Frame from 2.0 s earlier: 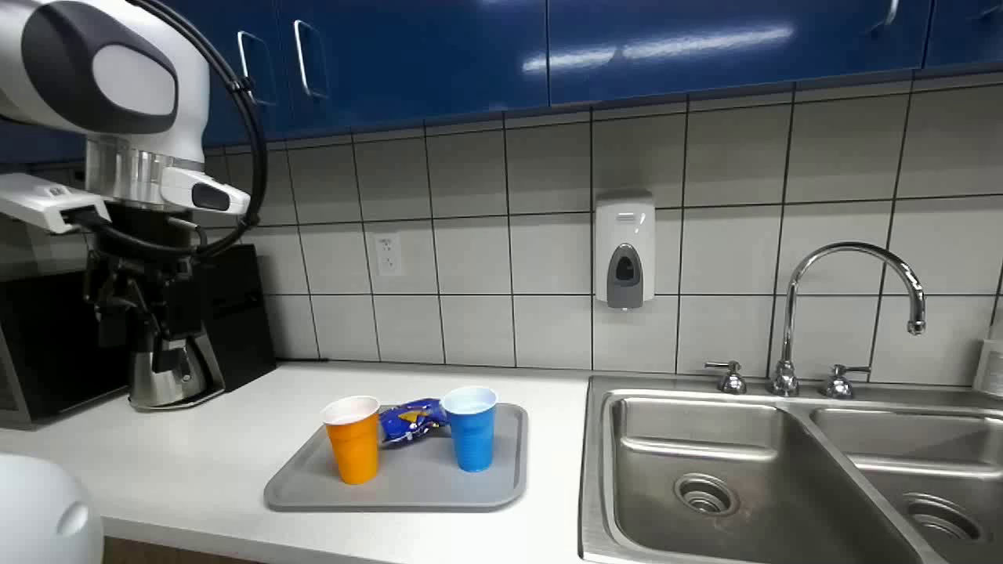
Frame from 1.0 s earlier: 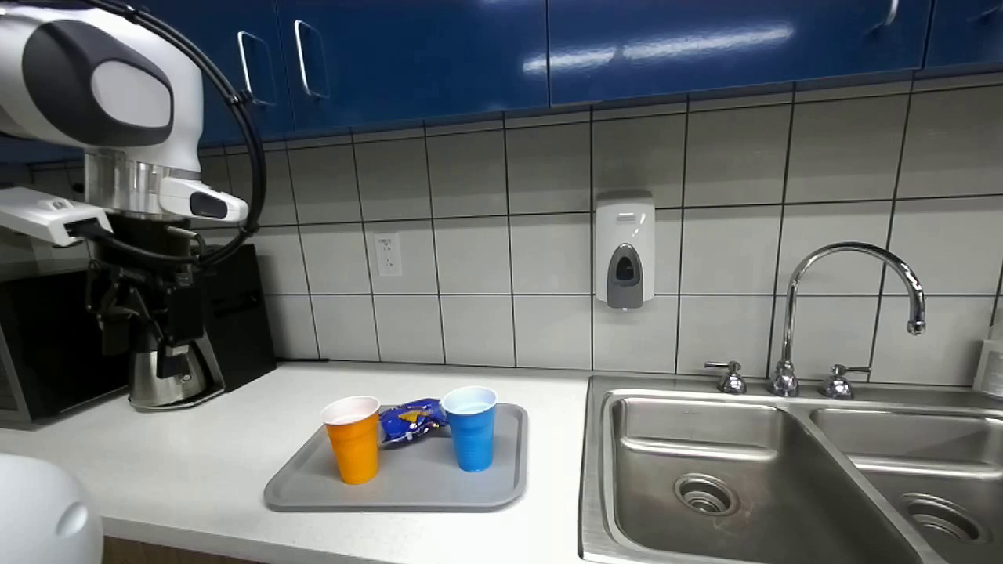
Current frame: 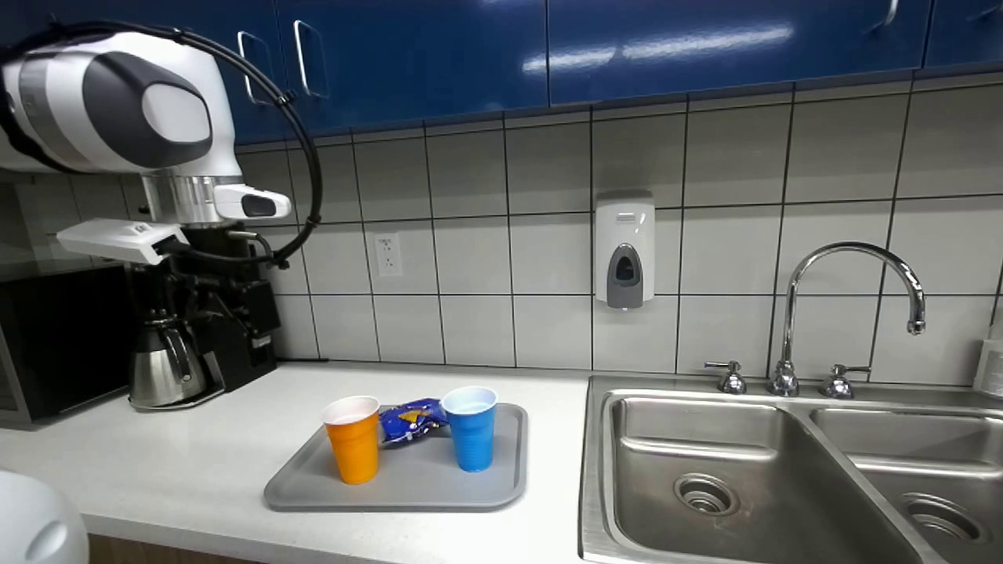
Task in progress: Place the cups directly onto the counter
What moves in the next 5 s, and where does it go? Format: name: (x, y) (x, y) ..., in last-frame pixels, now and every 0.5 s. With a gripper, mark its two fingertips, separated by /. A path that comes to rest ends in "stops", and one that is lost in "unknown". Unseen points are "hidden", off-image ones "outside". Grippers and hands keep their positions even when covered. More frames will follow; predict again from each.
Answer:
orange plastic cup: (354, 437) (354, 437) (354, 437) (354, 437) (354, 437) (354, 437) (354, 437) (354, 437) (356, 437) (347, 432) (337, 404)
gripper: (262, 362)/(210, 352) (299, 365)/(249, 356) (323, 374)/(276, 365) (338, 381)/(291, 374) (345, 388)/(298, 382) (348, 401)/(302, 395) (354, 413)/(307, 407) (352, 422)/(315, 417) (337, 424)/(326, 423) (328, 415)/(326, 415) (319, 390)/(316, 390)

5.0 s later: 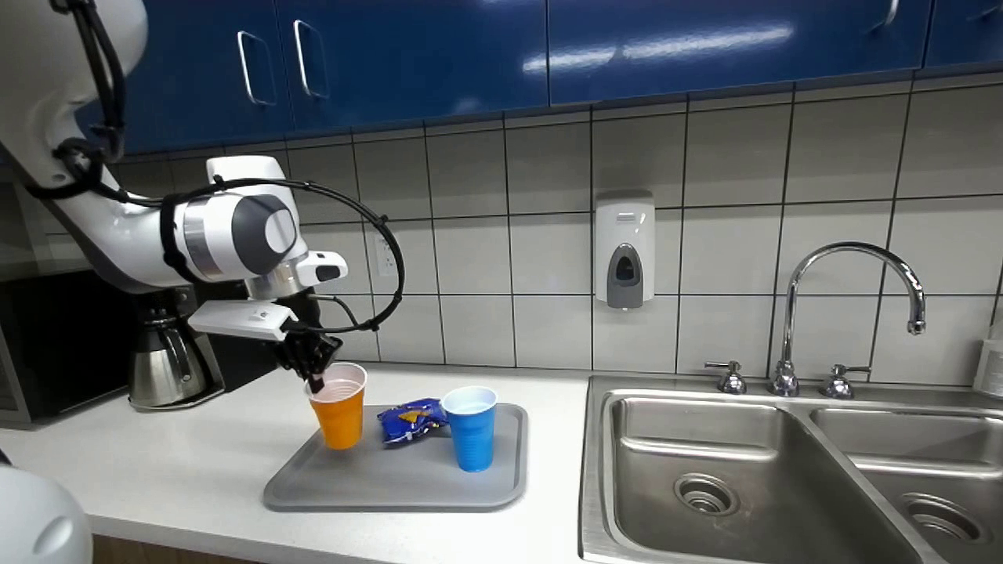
orange plastic cup: (337, 404) (308, 395) (278, 386) (254, 389) (234, 400) (220, 413) (217, 423) (215, 428) stops
gripper: (319, 390)/(316, 390) (302, 364)/(299, 364) (260, 363)/(257, 363) (229, 375)/(226, 375) (211, 387)/(208, 387) (198, 400)/(195, 400) (198, 410)/(195, 410) (196, 414)/(194, 414) (203, 415)/(183, 416) (215, 407)/(170, 410) (216, 402)/(171, 404)

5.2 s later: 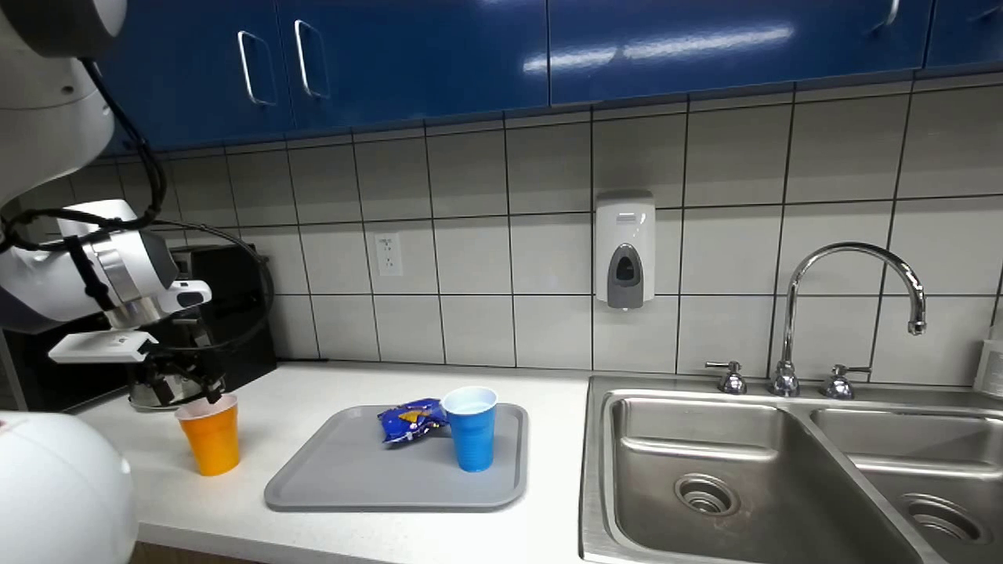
gripper: (216, 398)/(171, 400) (222, 381)/(176, 383) (237, 368)/(193, 369) (254, 360)/(211, 361) (276, 351)/(234, 351) (301, 345)/(260, 345) (331, 345)/(292, 344) (370, 348)/(333, 345) (411, 354)/(375, 351) (430, 368)/(395, 362) (448, 368)/(416, 362)

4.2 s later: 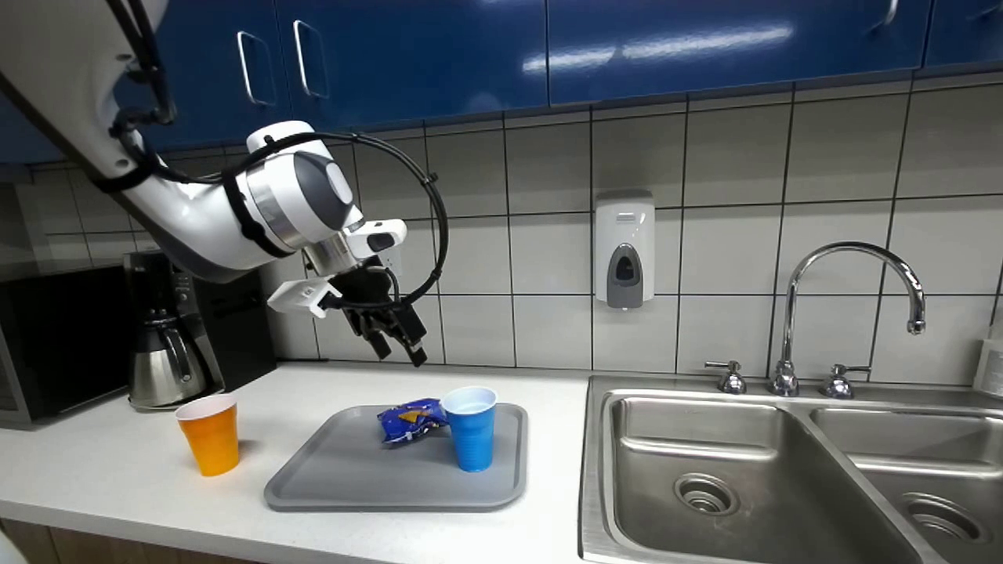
blue plastic cup: (472, 426) (472, 426) (472, 426) (472, 426) (472, 426) (472, 426) (471, 426) (465, 424) (466, 407) (468, 385) (472, 384)
gripper: (421, 361)/(386, 356) (436, 368)/(402, 362) (455, 371)/(424, 364) (463, 386)/(434, 376) (468, 402)/(441, 390) (469, 413)/(447, 401) (458, 411)/(451, 408) (454, 407)/(453, 406) (454, 391)/(453, 391) (452, 362)/(451, 362) (454, 361)/(453, 361)

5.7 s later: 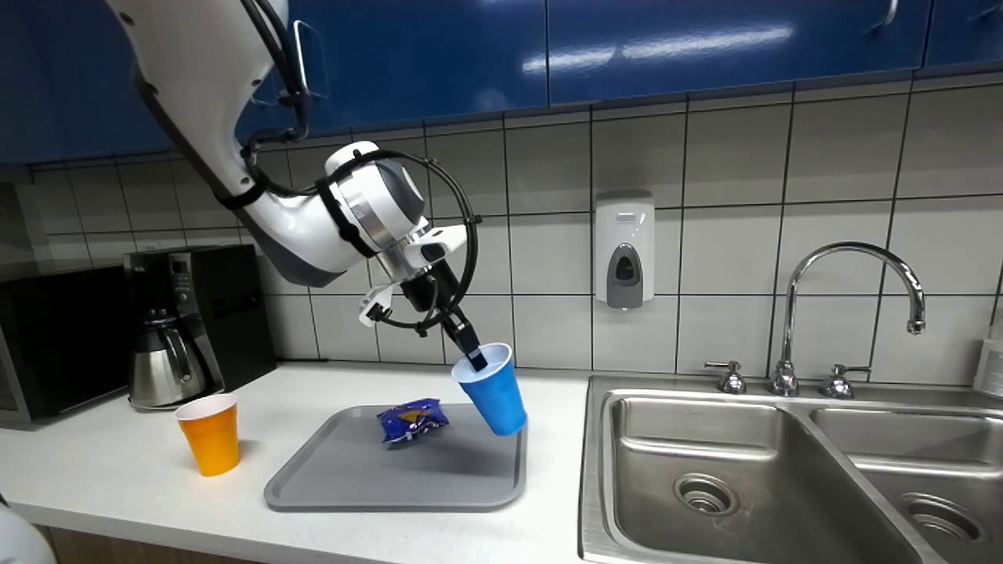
blue plastic cup: (492, 387) (519, 401) (537, 420) (542, 442) (545, 458) (552, 465) stops
gripper: (482, 367)/(481, 367) (510, 378)/(510, 377) (530, 396)/(530, 395) (537, 418)/(536, 417) (542, 431)/(541, 430) (546, 444)/(544, 435) (548, 449)/(542, 424) (543, 435)/(535, 408) (537, 410)/(528, 385) (507, 401)/(497, 376) (471, 390)/(461, 364)

